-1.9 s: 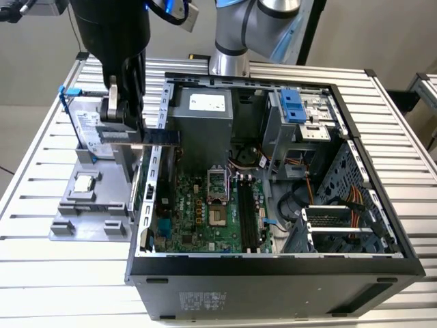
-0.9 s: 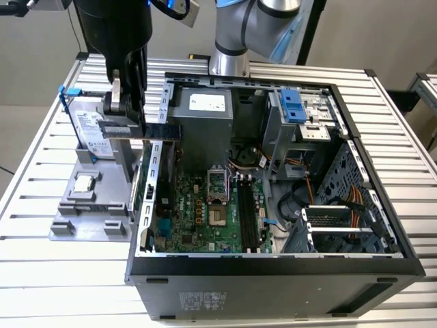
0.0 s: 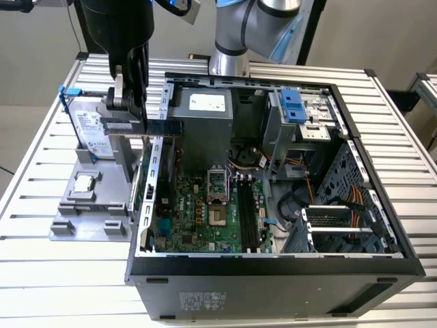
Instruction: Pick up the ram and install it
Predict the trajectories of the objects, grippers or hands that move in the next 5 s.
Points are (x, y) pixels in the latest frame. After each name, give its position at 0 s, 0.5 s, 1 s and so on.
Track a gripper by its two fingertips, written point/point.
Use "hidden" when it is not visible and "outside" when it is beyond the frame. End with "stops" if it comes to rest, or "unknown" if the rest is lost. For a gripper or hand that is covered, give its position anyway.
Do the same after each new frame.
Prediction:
RAM stick: (142, 128) (143, 126) (144, 125) (145, 124) (148, 123) (151, 122) (157, 122) (162, 122) (167, 122) (172, 122) (176, 122)
black gripper: (139, 132)/(139, 128) (140, 130)/(140, 127) (141, 129)/(141, 126) (142, 128)/(143, 124) (144, 127)/(145, 124) (147, 126)/(147, 123) (152, 126)/(153, 123) (158, 126)/(159, 123) (163, 126)/(164, 123) (168, 126)/(168, 123) (172, 126)/(173, 123)

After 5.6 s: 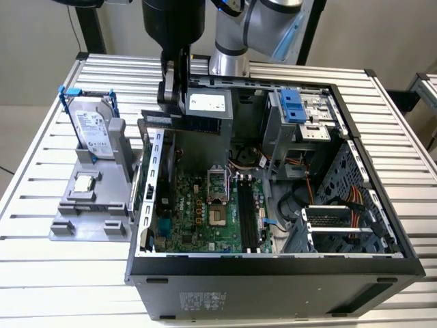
RAM stick: (182, 122) (188, 122) (194, 122) (200, 122) (206, 123) (211, 123) (213, 122) (216, 121) (221, 121) (226, 121) (231, 121)
black gripper: (178, 126)/(178, 123) (184, 126)/(185, 123) (190, 126)/(191, 123) (197, 126)/(197, 123) (203, 127)/(204, 124) (209, 127)/(209, 123) (211, 126)/(211, 123) (214, 125)/(215, 122) (219, 125)/(220, 122) (224, 125)/(225, 122) (229, 125)/(229, 122)

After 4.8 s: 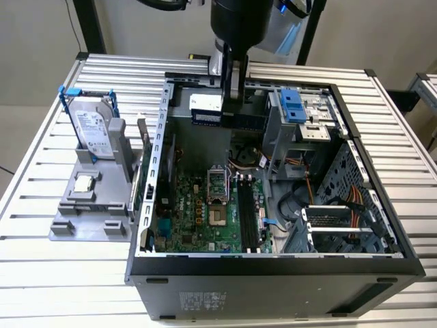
RAM stick: (229, 121) (234, 121) (239, 120) (244, 120) (250, 120) (255, 120) (258, 120) (260, 119) (262, 119) stops
black gripper: (227, 125)/(227, 122) (232, 125)/(232, 121) (237, 125)/(237, 121) (243, 124)/(243, 121) (248, 124)/(248, 121) (254, 124)/(254, 120) (256, 124)/(256, 120) (259, 123)/(258, 120) (261, 123)/(260, 120) stops

